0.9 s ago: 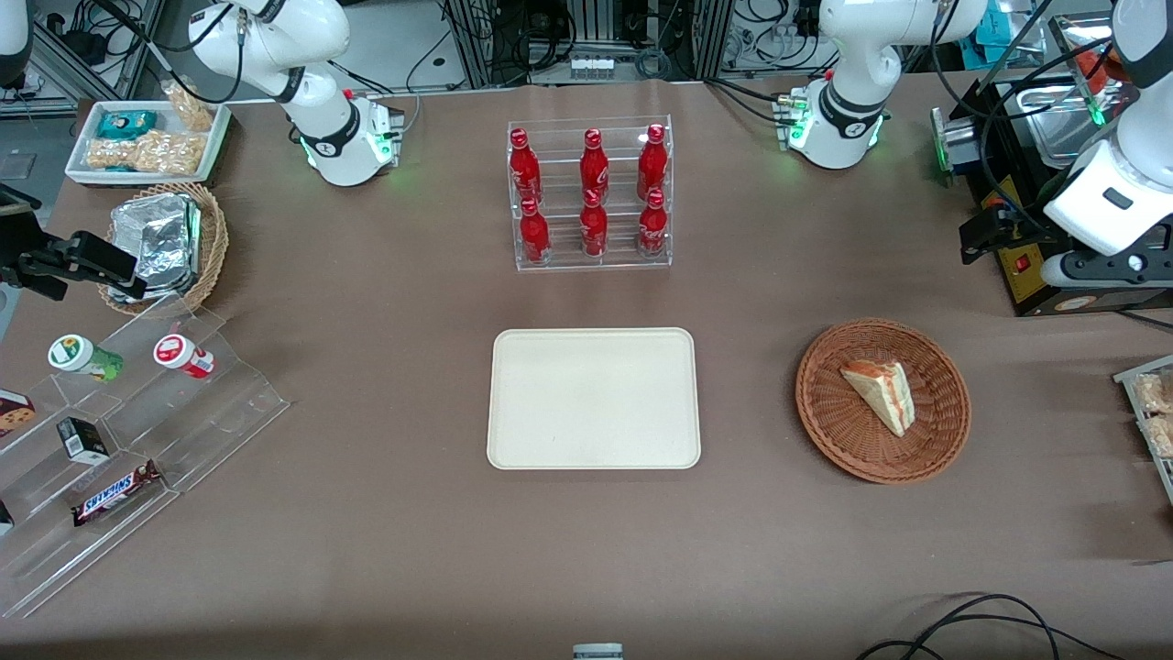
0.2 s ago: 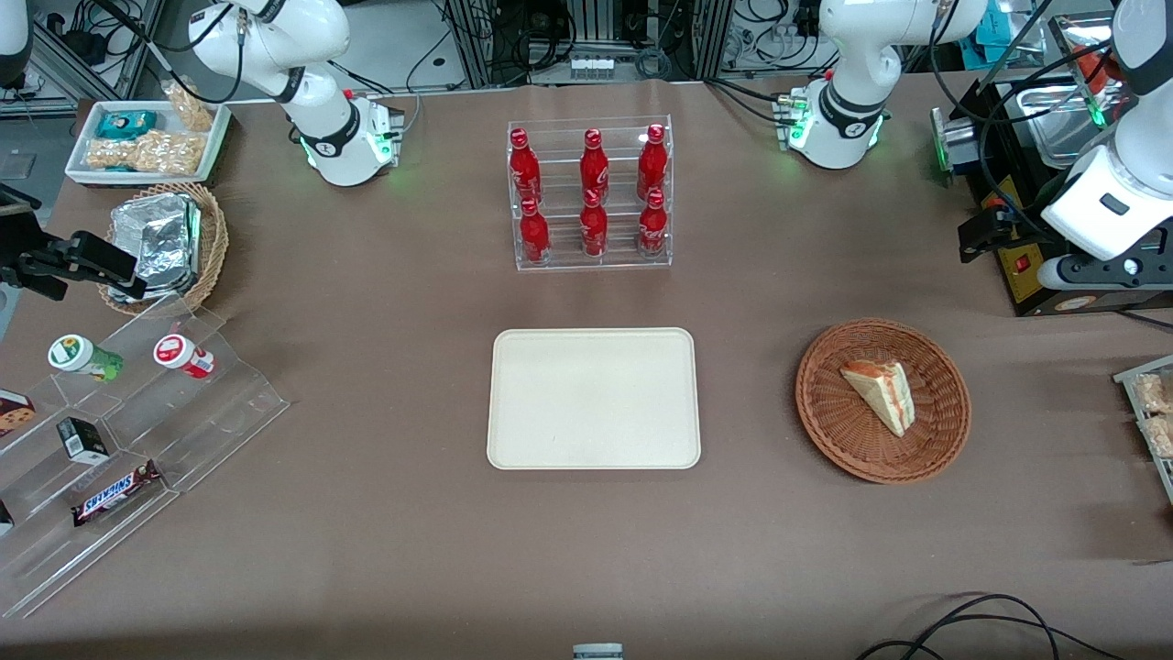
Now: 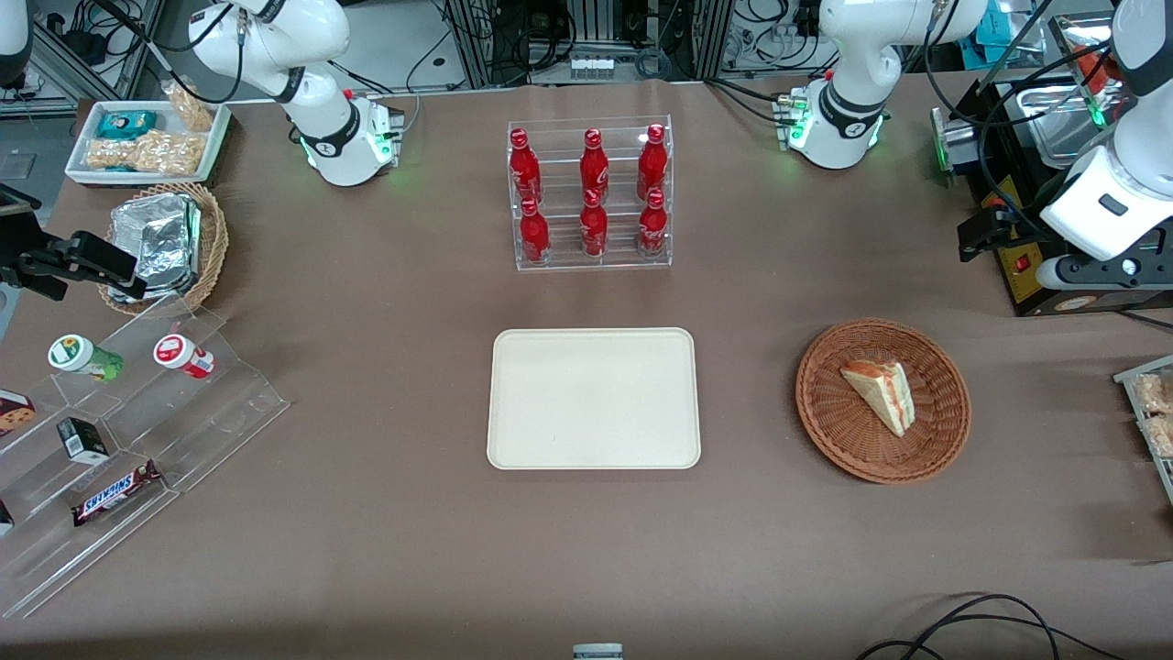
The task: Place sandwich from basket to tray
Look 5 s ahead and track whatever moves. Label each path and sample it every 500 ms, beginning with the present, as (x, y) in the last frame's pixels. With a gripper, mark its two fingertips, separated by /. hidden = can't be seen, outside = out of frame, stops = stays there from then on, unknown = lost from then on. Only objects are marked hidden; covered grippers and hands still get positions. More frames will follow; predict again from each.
triangular sandwich: (882, 392) (882, 392) (882, 392) (882, 392) (882, 392) (871, 381) (750, 393) (602, 412) (590, 397) stops
gripper: (964, 255)/(1039, 255) (943, 280)/(1012, 279) (893, 362)/(949, 350) (875, 396)/(909, 362) (872, 390)/(887, 372) (881, 372)/(892, 360) (712, 368)/(720, 364) (597, 388)/(604, 386) (586, 377)/(594, 376) (582, 373)/(604, 370) (597, 335)/(653, 322)

